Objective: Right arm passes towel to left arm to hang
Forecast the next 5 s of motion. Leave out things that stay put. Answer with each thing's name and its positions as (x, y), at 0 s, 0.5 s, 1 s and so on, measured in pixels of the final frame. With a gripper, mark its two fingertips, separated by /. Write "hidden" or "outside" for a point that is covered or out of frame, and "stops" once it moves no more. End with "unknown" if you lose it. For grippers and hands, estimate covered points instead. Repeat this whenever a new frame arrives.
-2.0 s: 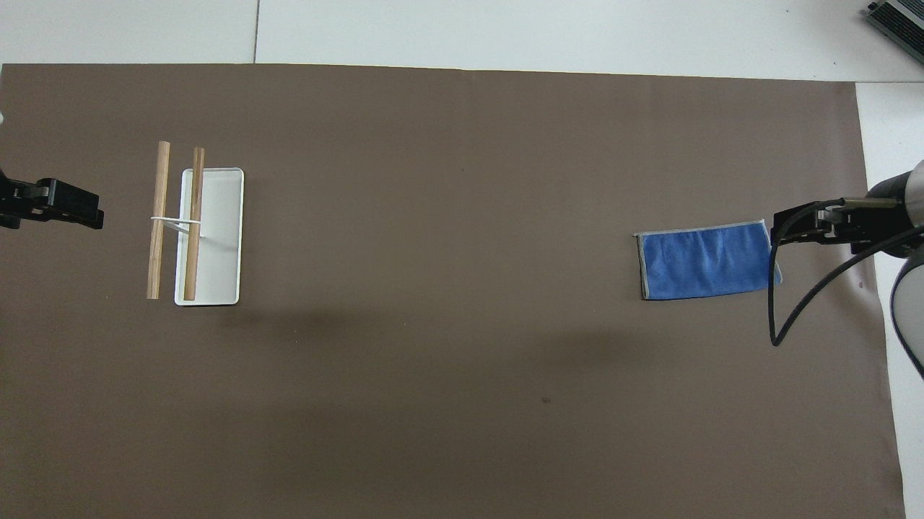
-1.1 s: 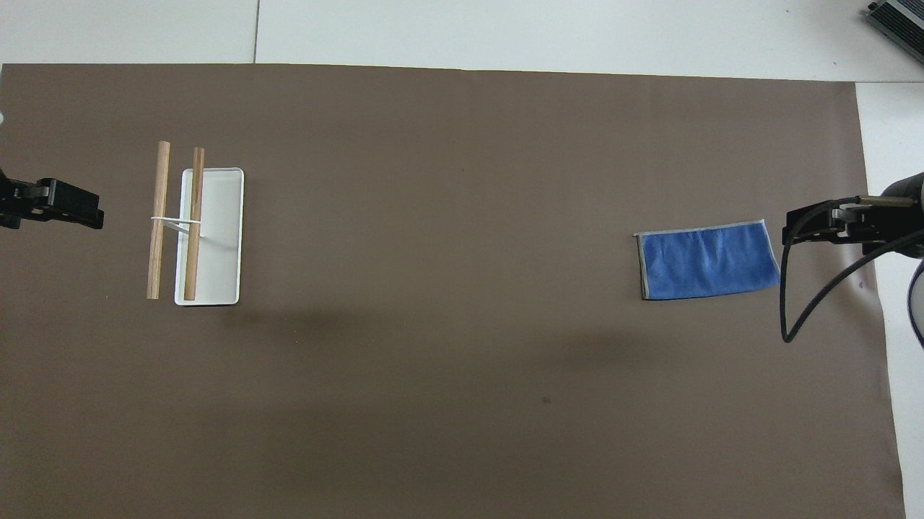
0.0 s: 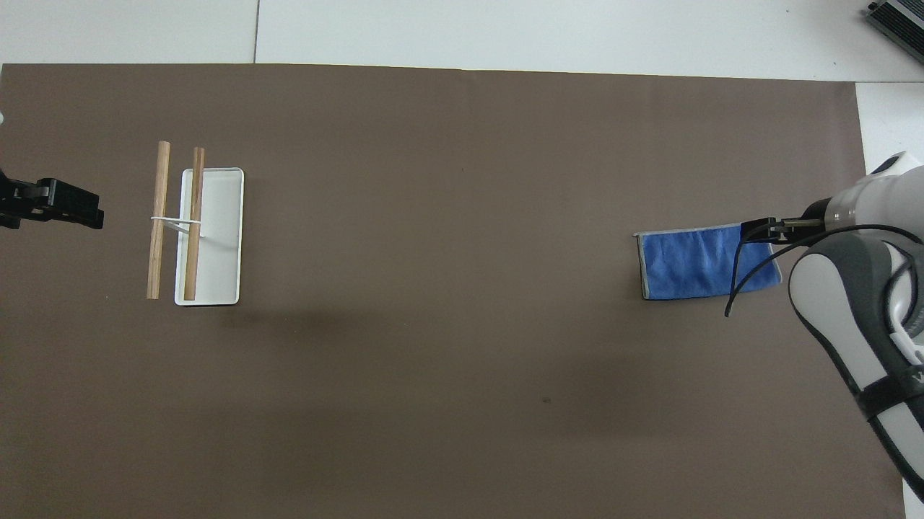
blue towel: (706, 261) (706, 261) (706, 261) (706, 261) (707, 258) (688, 251) (617, 228) (531, 205) (449, 188) (401, 180) (375, 190)
robot's left gripper: (95, 219)/(17, 220) (95, 219)/(17, 220) (95, 219)/(17, 220) (95, 219)/(16, 220) (95, 219)/(16, 220) (94, 214)/(15, 214) (90, 204)/(16, 209) (114, 188)/(53, 211) (156, 148)/(122, 205) (252, 124)/(239, 197) (294, 146)/(297, 219)
robot's right gripper: (801, 238)/(744, 236) (760, 247)/(710, 245) (747, 251)/(699, 249) (743, 255)/(696, 254) (729, 252)/(708, 251) (708, 243)/(706, 243) (629, 216)/(627, 215) (546, 194)/(544, 193) (465, 173)/(464, 171) (419, 153)/(418, 150) (400, 166)/(399, 163)

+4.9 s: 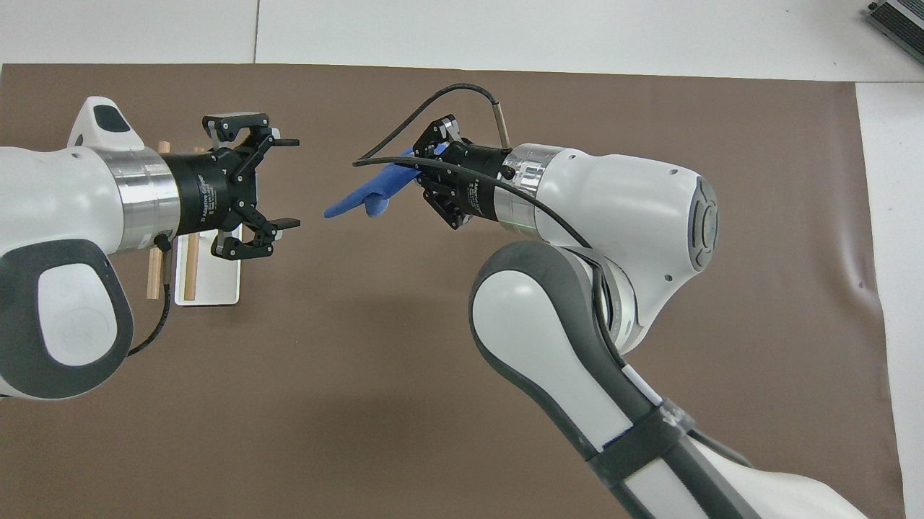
blue towel: (375, 189) (373, 197) (371, 200) (369, 200) (371, 199) (368, 206) (352, 217) (239, 208) (205, 204) (175, 207) (164, 207)
robot's left gripper: (290, 142)/(291, 215) (320, 165)/(328, 233) (329, 169)/(336, 231) (339, 188)/(339, 209) (336, 193)/(336, 195) (339, 194)/(339, 196) (326, 190)/(326, 192) (191, 176)/(190, 178) (155, 173)/(154, 175) (96, 189)/(95, 191) (81, 181)/(80, 182)
robot's right gripper: (401, 164)/(400, 162) (396, 175)/(396, 172) (395, 179)/(394, 177) (396, 179)/(395, 176) (398, 178)/(397, 175) (416, 197)/(404, 152) (525, 223)/(489, 168) (676, 228)/(621, 191) (774, 225)/(706, 204) (841, 241)/(764, 223) (848, 243)/(770, 225)

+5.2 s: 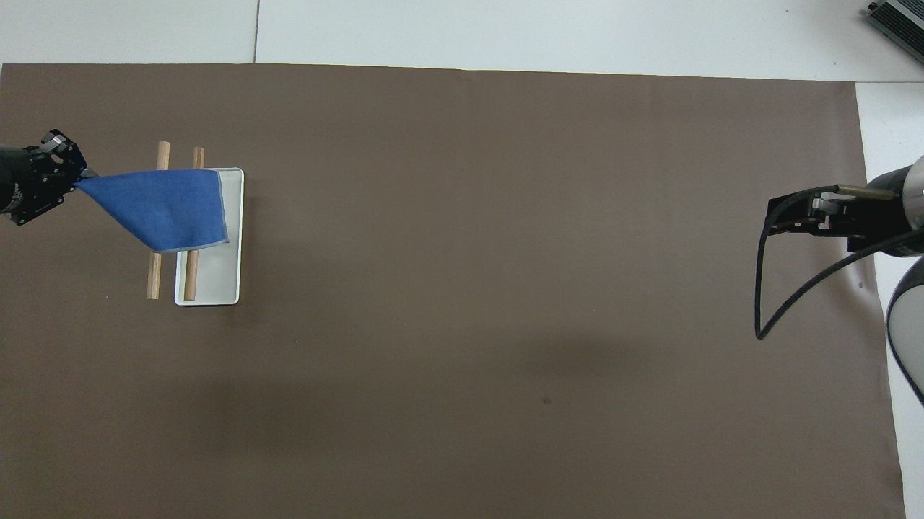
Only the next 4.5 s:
blue towel: (165, 206) (171, 206) (173, 208) (183, 210) stops
robot's left gripper: (90, 175)/(89, 176) (105, 167)/(104, 169) (106, 165)/(95, 181) (95, 158)/(74, 192) (91, 152)/(68, 186) (65, 134)/(32, 168) (61, 148)/(12, 178) (37, 212)/outside (39, 237)/outside (51, 223)/outside
robot's right gripper: (850, 241)/(771, 226) (868, 236)/(789, 226) (884, 241)/(803, 230) (890, 250)/(810, 237) stops

